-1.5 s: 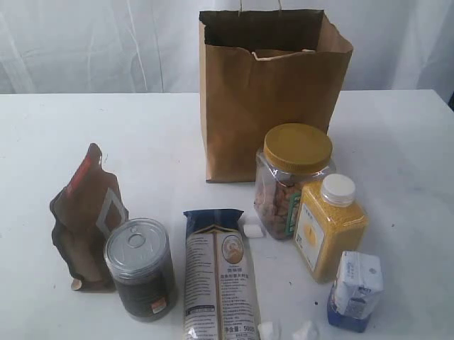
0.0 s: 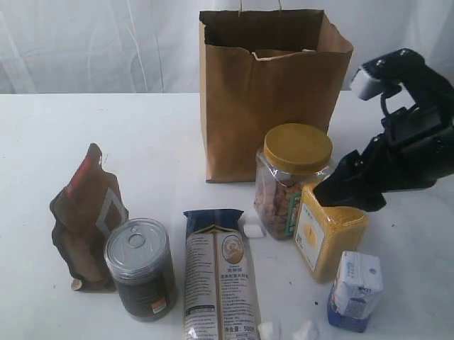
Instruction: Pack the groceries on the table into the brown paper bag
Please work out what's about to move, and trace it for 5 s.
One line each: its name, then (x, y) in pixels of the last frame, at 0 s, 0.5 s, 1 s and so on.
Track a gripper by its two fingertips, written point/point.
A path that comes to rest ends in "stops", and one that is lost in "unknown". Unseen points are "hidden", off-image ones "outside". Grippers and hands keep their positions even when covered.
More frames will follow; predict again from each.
yellow grain bottle with white cap: (330, 229) (324, 233) (318, 237) (321, 233) (298, 200) (236, 125) (191, 25) (219, 0) (271, 0) (309, 3) (319, 16)
robot's right gripper: (319, 196)/(358, 172) (304, 232)/(343, 218) (310, 236)/(341, 228) (321, 235)/(349, 223) (297, 207)/(324, 198) (240, 101)/(263, 108) outside outside outside outside outside

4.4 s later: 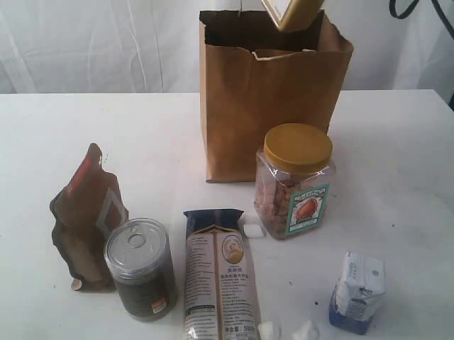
yellow grain bottle with white cap: (306, 0) (319, 16) (317, 16) (320, 37) hidden hidden hidden hidden hidden hidden hidden
brown paper bag: (273, 96) (273, 96) (273, 96) (276, 96) (293, 95) stops
clear nut jar with yellow lid: (294, 181) (294, 181) (294, 181) (294, 181) (292, 191) stops
robot's left gripper: outside outside outside outside outside outside outside outside outside outside (85, 224)/(88, 226)
robot's right gripper: outside outside outside outside outside outside outside outside (440, 48)/(440, 48) (449, 99)/(449, 99) outside

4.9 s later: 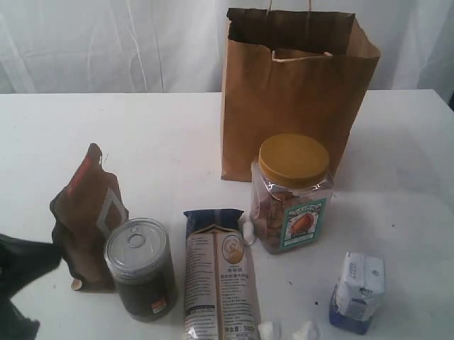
dark can with silver pull-tab lid: (141, 269) (141, 269) (141, 269) (143, 269) (143, 268) (142, 268) (142, 267) (137, 261) (136, 221) (124, 106) (152, 60)
brown pouch with red label: (89, 220) (89, 219) (93, 219) (97, 217) (97, 215) (94, 212) (92, 208) (92, 206) stops
robot's left gripper: (65, 205)/(67, 207) (84, 213)/(105, 234) (95, 187)/(156, 238) (167, 210)/(203, 313) (145, 160)/(202, 230) (150, 199)/(199, 271) (156, 198)/(210, 255) (161, 197)/(208, 236) (152, 158)/(203, 192) (93, 21)/(153, 24) outside
robot's right gripper: outside outside (408, 243)/(409, 243) (410, 240)/(410, 240) (410, 240)/(410, 240) (410, 240)/(410, 240) (408, 244)/(408, 244) (408, 244)/(408, 244) (408, 245)/(408, 245) (407, 246)/(407, 246) (398, 267)/(398, 267)

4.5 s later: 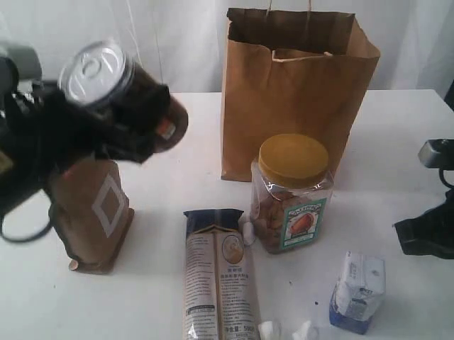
dark can with silver pull-tab lid: (123, 98) (154, 57) (185, 16) (200, 4) (204, 10) (208, 16) (253, 22) (264, 9) (262, 4) (259, 8) (257, 18)
robot's left gripper: (88, 2)/(149, 1) outside outside outside outside outside outside outside outside outside outside/(334, 1)
robot's right gripper: (407, 247)/(407, 247) (397, 269)/(397, 269) (395, 275)/(395, 275) (395, 274)/(395, 274) (395, 274)/(395, 274) (395, 274)/(395, 274) (395, 274)/(395, 274) (395, 274)/(395, 274) (395, 274)/(395, 274) (395, 277)/(395, 277) (394, 278)/(394, 278)

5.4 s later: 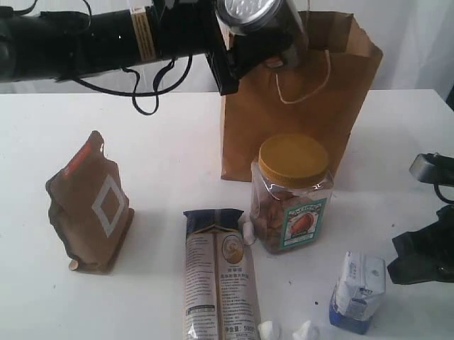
dark can with silver pull-tab lid: (262, 25) (231, 8) (116, 0) (161, 0) (175, 0) (177, 0) (179, 0) (179, 0) (201, 2) (215, 9) (187, 7)
robot's left gripper: outside/(335, 19) outside outside outside outside outside outside outside outside outside outside
robot's right gripper: (394, 278)/(394, 278) (395, 307)/(395, 307) (401, 306)/(401, 306) (402, 303)/(402, 303) (402, 303)/(402, 303) (403, 300)/(403, 300) (406, 295)/(406, 295) (405, 296)/(405, 296) (405, 295)/(405, 295) (406, 294)/(406, 294) (409, 289)/(409, 289)

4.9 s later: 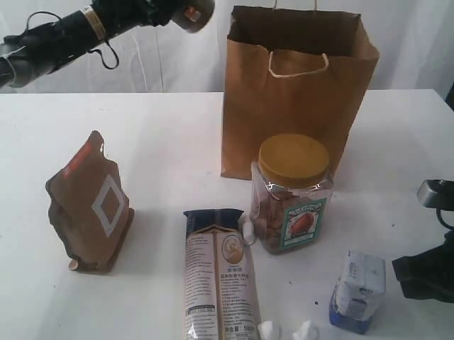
dark can with silver pull-tab lid: (187, 7) hidden hidden (167, 0) hidden hidden hidden (292, 0) (307, 5) (308, 19) (299, 23)
robot's right gripper: (407, 290)/(408, 290) (410, 286)/(410, 286) (410, 286)/(410, 286) (405, 297)/(405, 297) (411, 280)/(411, 280) (409, 271)/(409, 271) (406, 271)/(406, 271) (399, 270)/(399, 270) (392, 260)/(392, 260) (388, 260)/(388, 260) (386, 260)/(386, 260)

